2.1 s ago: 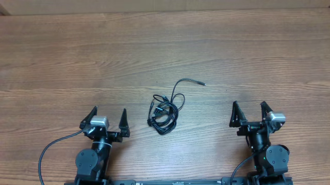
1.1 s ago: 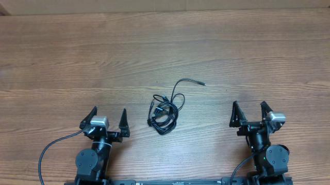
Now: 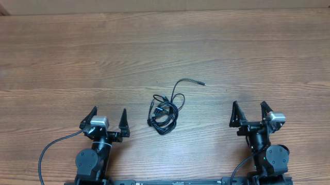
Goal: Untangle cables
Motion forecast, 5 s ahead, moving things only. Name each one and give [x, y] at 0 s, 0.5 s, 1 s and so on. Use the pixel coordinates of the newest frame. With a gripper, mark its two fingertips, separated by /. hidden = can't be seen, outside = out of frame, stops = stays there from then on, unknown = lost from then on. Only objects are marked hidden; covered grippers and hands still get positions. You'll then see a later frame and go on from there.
robot's left gripper: [97, 108]/[124, 110] [97, 108]/[124, 110] [97, 108]/[124, 110] [97, 107]/[124, 109] [105, 109]/[131, 115] [105, 112]/[132, 121] [115, 104]/[139, 114] [142, 102]/[161, 116] stops

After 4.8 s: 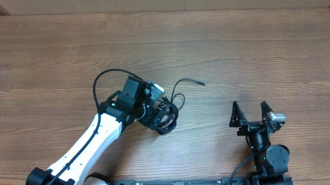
robot's left gripper: [142, 102]/[161, 117] [142, 102]/[161, 117] [142, 104]/[161, 118] [140, 107]/[159, 121] [137, 114]/[157, 127] [137, 115]/[158, 124] [135, 118]/[159, 122] [132, 122]/[156, 120] [136, 123]/[159, 119] stops

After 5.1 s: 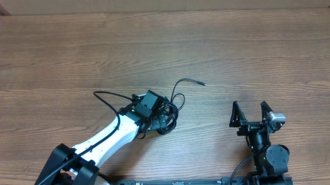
robot's left gripper: [136, 125]/[159, 120] [136, 125]/[159, 120] [136, 125]/[159, 120] [136, 125]/[159, 119] [134, 127]/[157, 122] [134, 127]/[157, 122] [134, 127]/[157, 122] [134, 127]/[157, 122] [134, 127]/[157, 122] [135, 126]/[157, 121] [143, 121]/[153, 119]

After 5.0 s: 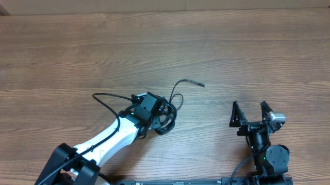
black cable bundle: [167, 110] [163, 112] [168, 117] [172, 118] [177, 121] [187, 128] [172, 115] [172, 104] [183, 79] [187, 73] [187, 72]
robot's left gripper: [143, 121]/[153, 119] [149, 119]/[149, 119] [151, 123]/[152, 123] [152, 119]/[153, 118] [163, 130]/[164, 130] [171, 138]/[172, 137] [159, 129]/[159, 128] [157, 115]/[158, 114] [166, 85]/[167, 85] [171, 80]/[172, 80] [169, 78]/[170, 78]
robot's right gripper: [236, 103]/[262, 103] [236, 103]/[262, 103] [236, 103]/[262, 103] [236, 103]/[262, 103] [236, 103]/[262, 103] [236, 103]/[262, 103] [225, 109]/[248, 105] [231, 114]/[255, 106] [222, 118]/[232, 114] [214, 106]/[223, 109] [207, 97]/[216, 101]

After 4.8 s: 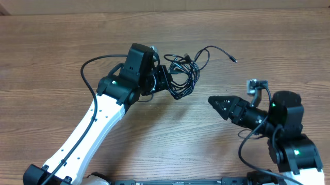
black cable bundle: [187, 72] [186, 71] [183, 69] [186, 71] [179, 73] [175, 74] [178, 74] [181, 74] stops
robot's left gripper: [169, 78]/[170, 78] [169, 78]/[170, 78] [167, 77]/[168, 77] [170, 79]/[171, 78] [171, 81]/[172, 81] [162, 82]/[162, 82] [169, 83]/[170, 82] [170, 83]/[171, 82] [169, 84]/[169, 83] stops
robot's right gripper: [210, 99]/[218, 103] [205, 95]/[212, 97] [204, 90]/[210, 90] [197, 87]/[203, 85] [190, 89]/[193, 87] [193, 85]/[201, 83] [192, 87]/[199, 84] [195, 86]/[195, 86] [195, 83]/[195, 83] [200, 77]/[200, 77] [192, 80]/[203, 79]

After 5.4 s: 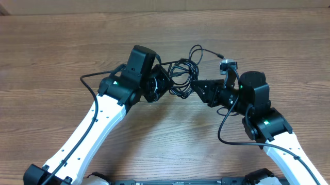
black cable bundle: [186, 73] [186, 74] [189, 80] [193, 85] [191, 79] [190, 77] [190, 75] [187, 77] [187, 78] [189, 77] [190, 73]
robot's left gripper: [171, 83]/[172, 82] [173, 84]/[173, 83] [161, 91]/[179, 73] [160, 90]/[180, 74] [167, 93]/[187, 78] [170, 92]/[186, 76] [176, 87]/[187, 76] [179, 86]/[184, 82] [179, 87]/[189, 81] [177, 79]/[186, 73] [158, 83]/[171, 63]
robot's right gripper: [193, 83]/[199, 82] [196, 83]/[196, 83] [198, 81]/[198, 81] [199, 78]/[199, 78] [197, 71]/[197, 71] [195, 70]/[195, 70] [194, 70]/[194, 70] [193, 69]/[193, 69] [193, 68]/[193, 68] [199, 65]/[199, 65] [199, 61]/[199, 61]

